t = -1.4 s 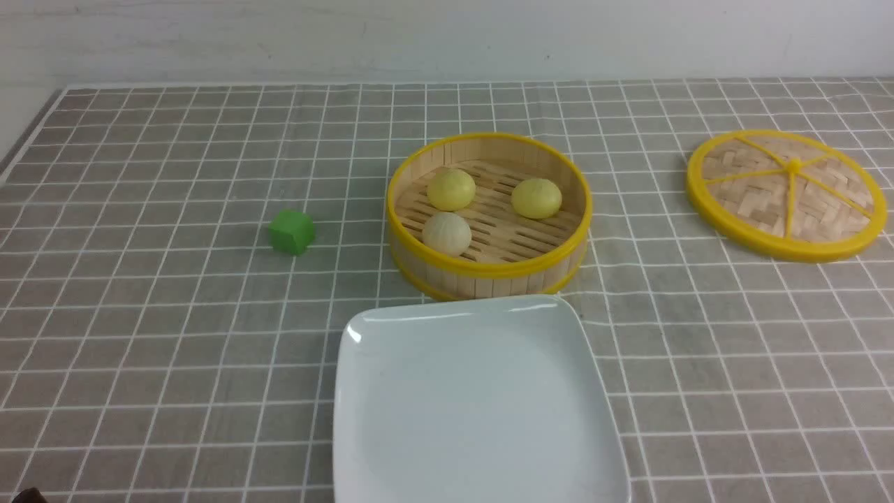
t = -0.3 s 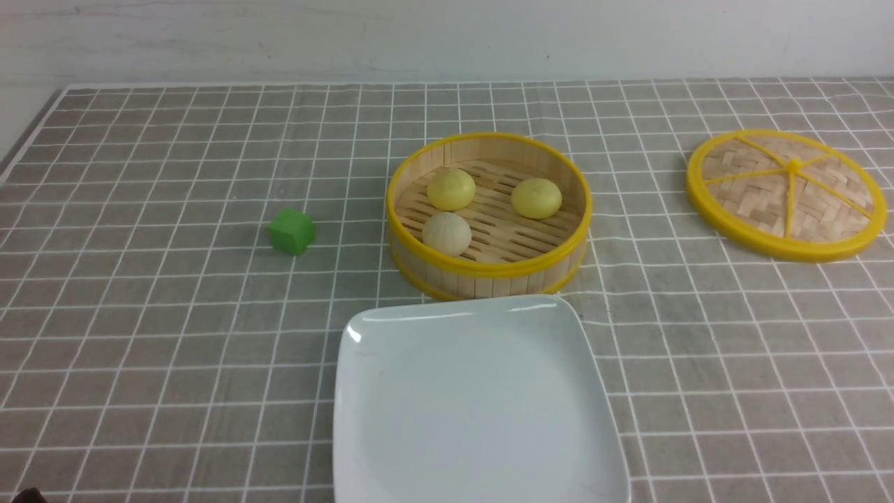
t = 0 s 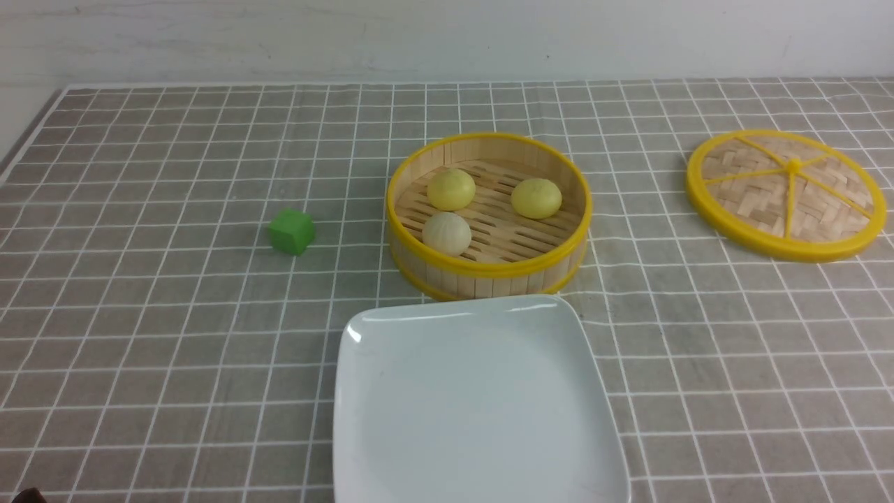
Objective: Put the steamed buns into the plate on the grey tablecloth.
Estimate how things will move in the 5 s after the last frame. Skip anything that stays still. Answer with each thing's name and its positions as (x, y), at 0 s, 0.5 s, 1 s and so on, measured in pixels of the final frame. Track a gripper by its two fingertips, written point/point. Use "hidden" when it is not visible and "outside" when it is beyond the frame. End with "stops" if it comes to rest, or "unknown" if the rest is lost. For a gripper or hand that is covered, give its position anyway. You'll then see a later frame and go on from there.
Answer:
yellow steamed bun: (536, 198) (536, 198) (536, 198) (536, 198) (536, 198) (536, 198) (536, 198) (563, 159) (539, 299) (516, 418) (517, 437)
robot's right gripper: outside outside outside (888, 426)/outside (629, 225)/(657, 222) (533, 185)/(566, 170) (523, 201)/(551, 185) (558, 158)/(560, 157) (582, 277)/(584, 276) (490, 423)/(518, 397) (625, 341)/(634, 332)

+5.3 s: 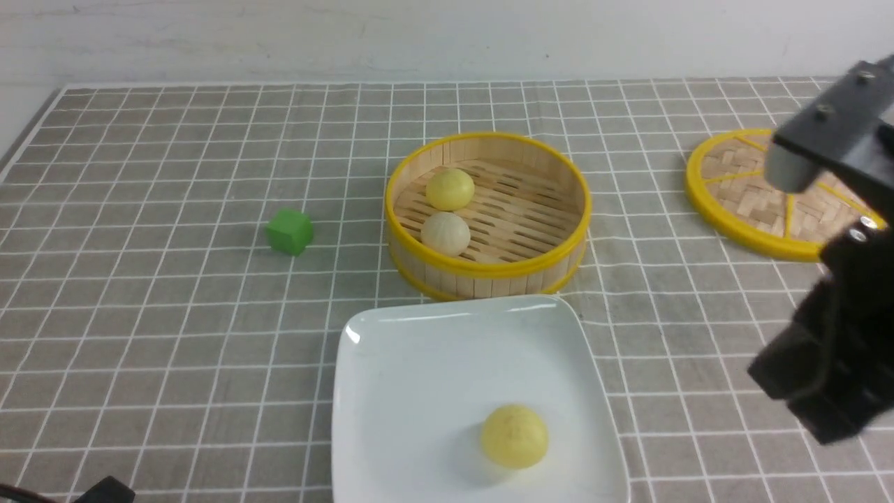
white steamed bun: (446, 233) (446, 233) (446, 233) (446, 233) (446, 233) (451, 201) (423, 226) (379, 351) (396, 377) (398, 383) (401, 383)
robot's left gripper: outside/(120, 496) (138, 448)/(139, 448) (327, 273)/(337, 271) (436, 197)/(474, 200) (430, 212)/(469, 215) (455, 220)/(458, 220) (428, 119)/(432, 119) (375, 359)/(379, 359) (379, 357)/(426, 359) (435, 168)/(493, 166) (437, 182)/(487, 183)
robot's right gripper: (761, 374)/(762, 374) (831, 456)/(831, 455) (837, 446)/(839, 445) (840, 442)/(842, 440) (839, 443)/(842, 439) (838, 444)/(843, 438) (837, 449)/(843, 441) (833, 453)/(842, 443) (833, 454)/(842, 443) (827, 446)/(838, 433) (826, 446)/(838, 432)

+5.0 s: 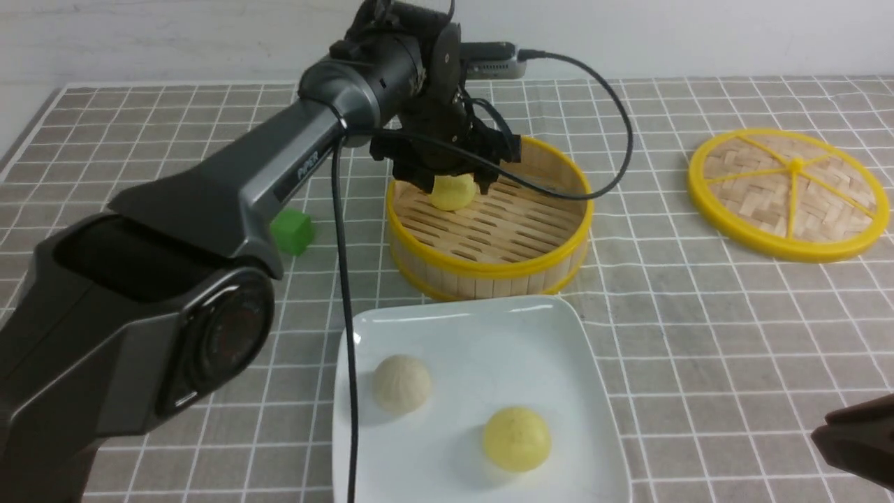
yellow steamed bun: (451, 189) (453, 197) (455, 206) (450, 243) (425, 359) (412, 467) (413, 477) stops
robot's left gripper: (437, 184)/(486, 185) (450, 196)/(466, 196) (447, 67)/(449, 67) (411, 326)/(414, 326) (385, 438)/(390, 439) (384, 433)/(437, 441) (337, 337)/(343, 338) (307, 341)/(307, 342) (284, 318)/(285, 318) (270, 309)/(272, 309) (250, 297)/(252, 297)
robot's right gripper: (826, 446)/(838, 432) (825, 447)/(839, 431) (821, 452)/(836, 436) (821, 453)/(836, 435) (819, 454)/(837, 435) (827, 466)/(844, 446) outside outside outside outside outside

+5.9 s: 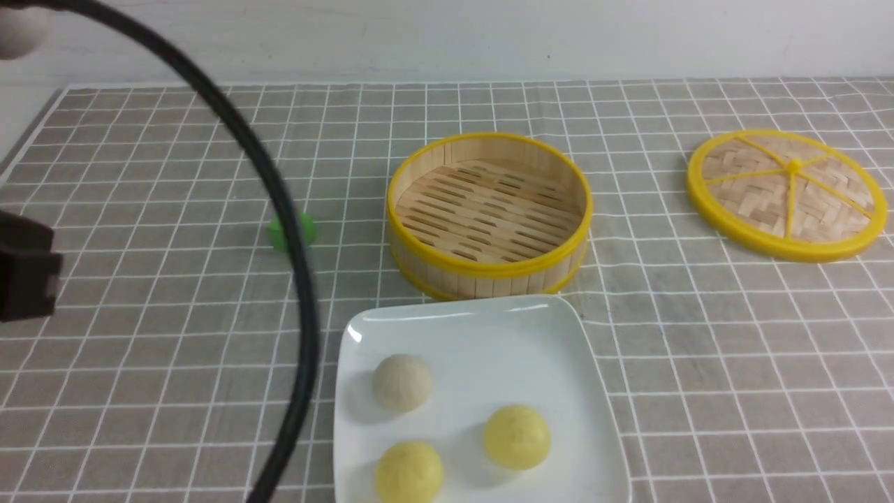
robot's left gripper: (19, 243)/(24, 244) outside (14, 274)/(19, 275) outside (54, 382)/(57, 382) (103, 431)/(109, 432) (78, 488)/(87, 489) outside stops

